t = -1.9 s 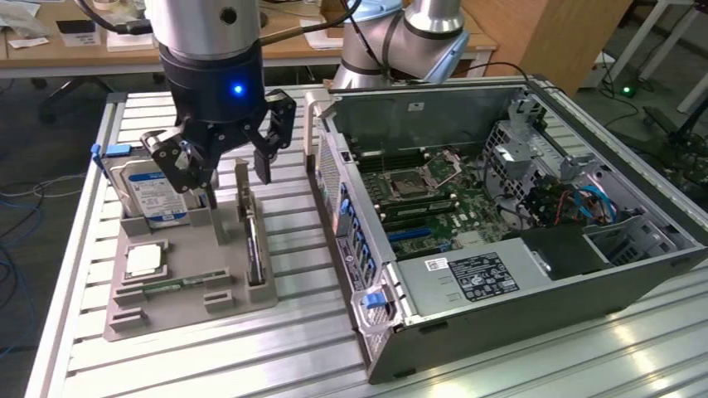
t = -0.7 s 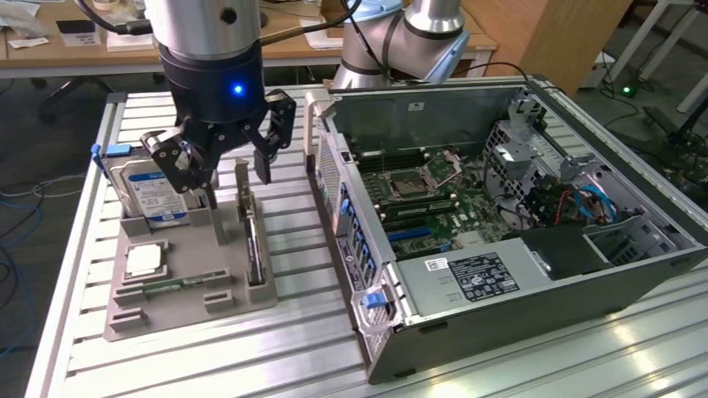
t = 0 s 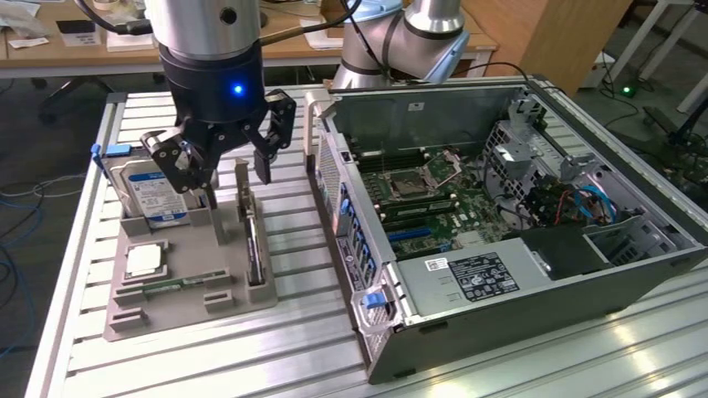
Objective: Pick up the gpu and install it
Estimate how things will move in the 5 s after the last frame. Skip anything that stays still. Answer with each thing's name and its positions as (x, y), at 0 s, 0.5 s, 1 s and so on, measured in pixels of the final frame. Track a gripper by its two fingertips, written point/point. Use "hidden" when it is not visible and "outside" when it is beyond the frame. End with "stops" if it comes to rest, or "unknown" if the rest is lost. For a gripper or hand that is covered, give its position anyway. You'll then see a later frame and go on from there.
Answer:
gripper: (261, 181)/(212, 203) (261, 182)/(212, 204) (263, 185)/(212, 204) (265, 188)/(212, 204) (267, 189)/(214, 204) (265, 185)/(213, 199) (264, 189)/(213, 202) (264, 193)/(214, 205) stops

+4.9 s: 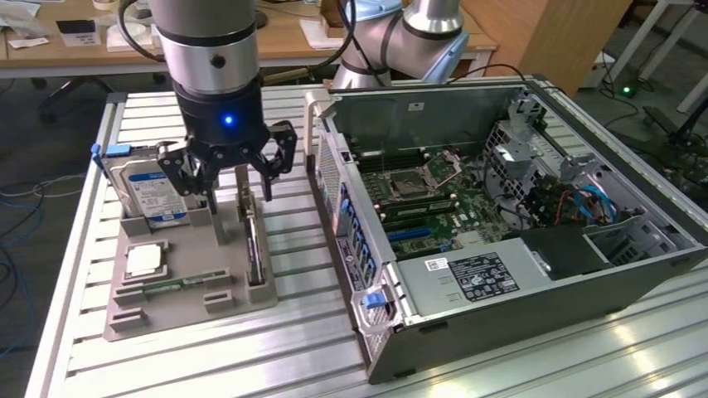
gripper: (264, 198)/(215, 209) (265, 202)/(216, 213) (266, 207)/(217, 216) (266, 210)/(218, 219) (266, 215)/(219, 223) (267, 219)/(220, 227) (267, 220)/(221, 228) (266, 223)/(221, 231) (267, 227)/(222, 235) (267, 231)/(223, 239) (268, 235)/(224, 243)

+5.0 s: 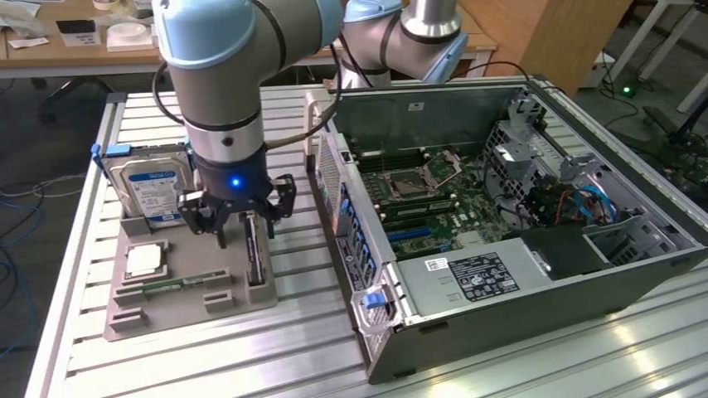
gripper: (268, 235)/(224, 243) (268, 239)/(225, 247) (268, 240)/(225, 247) (268, 240)/(225, 248) (269, 242)/(227, 250) (270, 243)/(228, 251) (266, 246)/(233, 252) (264, 247)/(237, 252) (265, 247)/(238, 252) (264, 248)/(240, 252) (261, 249)/(244, 252)

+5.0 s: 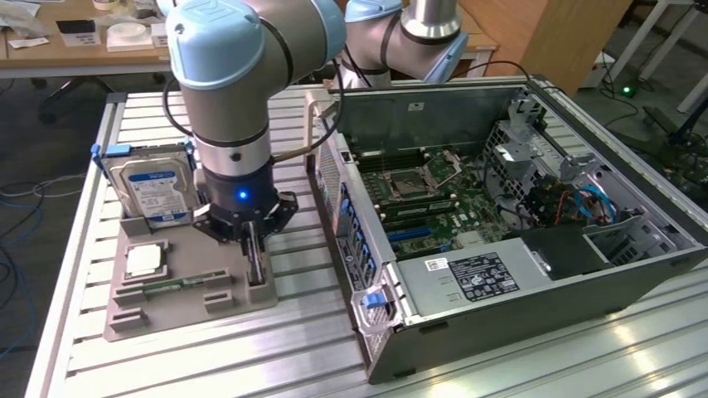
graphics card: (250, 229) (250, 229) (250, 229) (249, 224) (249, 218) (248, 211) (246, 201) (245, 191) (243, 181) (241, 169) (239, 155)
gripper: (261, 249)/(244, 252) (259, 249)/(246, 251) (259, 249)/(246, 251) (258, 244)/(245, 246) (257, 236)/(243, 238) (256, 227)/(242, 229) (254, 217)/(240, 220) (253, 207)/(238, 209) (252, 196)/(236, 198) (250, 183)/(234, 185) (248, 170)/(232, 172)

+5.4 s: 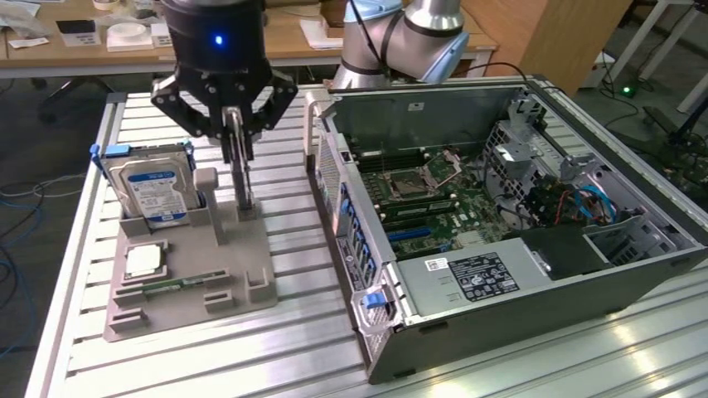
graphics card: (238, 144) (236, 129) (233, 115) (236, 114) (239, 113) (242, 113) (244, 113) (248, 113) (254, 114) (264, 114) (277, 114)
gripper: (247, 158)/(230, 160) (245, 143)/(227, 144) (243, 128)/(225, 130) (242, 124)/(224, 126) (243, 126)/(225, 127) (251, 125)/(233, 126) (251, 125)/(233, 126) (254, 126)/(236, 127) (259, 127)/(241, 128) (267, 126)/(249, 127) (279, 125)/(262, 126)

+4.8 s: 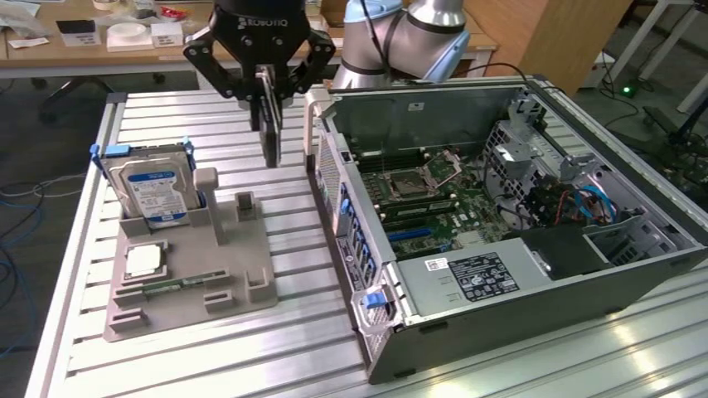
graphics card: (270, 114) (289, 114) (307, 114) (326, 115) (344, 115) (361, 115) (377, 115) (393, 115) (408, 115) (424, 114) (440, 114)
gripper: (273, 125)/(256, 126) (290, 124)/(273, 125) (309, 123)/(292, 124) (326, 122)/(310, 123) (341, 121)/(326, 122) (356, 120)/(341, 122) (371, 120)/(356, 121) (385, 119)/(371, 120) (400, 119)/(386, 120) (415, 118)/(402, 119) (430, 118)/(417, 118)

